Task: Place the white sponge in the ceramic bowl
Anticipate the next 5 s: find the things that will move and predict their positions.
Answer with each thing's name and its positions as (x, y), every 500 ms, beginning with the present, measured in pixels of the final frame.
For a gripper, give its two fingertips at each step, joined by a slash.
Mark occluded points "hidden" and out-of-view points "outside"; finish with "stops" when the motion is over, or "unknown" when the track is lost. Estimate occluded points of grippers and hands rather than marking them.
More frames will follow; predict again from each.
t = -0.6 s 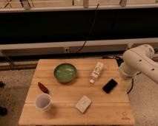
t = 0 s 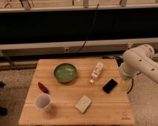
robot's right gripper: (122, 90)/(118, 73) (122, 90)/(118, 73) (122, 90)/(118, 73) (115, 94)/(109, 76) (109, 97)/(100, 80) (104, 100)/(93, 84) (101, 102)/(89, 88) (99, 104)/(86, 91) (98, 106)/(83, 94) (96, 107)/(82, 96) (94, 109)/(80, 98)

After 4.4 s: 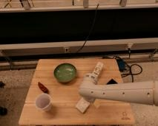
robot's right gripper: (96, 107)/(82, 96) (94, 108)/(80, 98) (93, 109)/(79, 99) (93, 109)/(78, 99) (92, 109)/(78, 99) (92, 109)/(77, 99) (91, 110)/(77, 100) (91, 110)/(77, 100) stops

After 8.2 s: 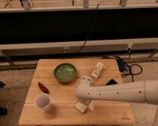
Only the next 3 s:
white sponge: (83, 104) (83, 105) (83, 105) (78, 97) (75, 87) (71, 79) (69, 73)
robot's right gripper: (91, 110)/(77, 99) (88, 108)/(81, 102) (83, 105)/(82, 104) (78, 98)/(77, 98) (75, 88)/(74, 87) (72, 79)/(71, 79) (71, 74)/(67, 72)

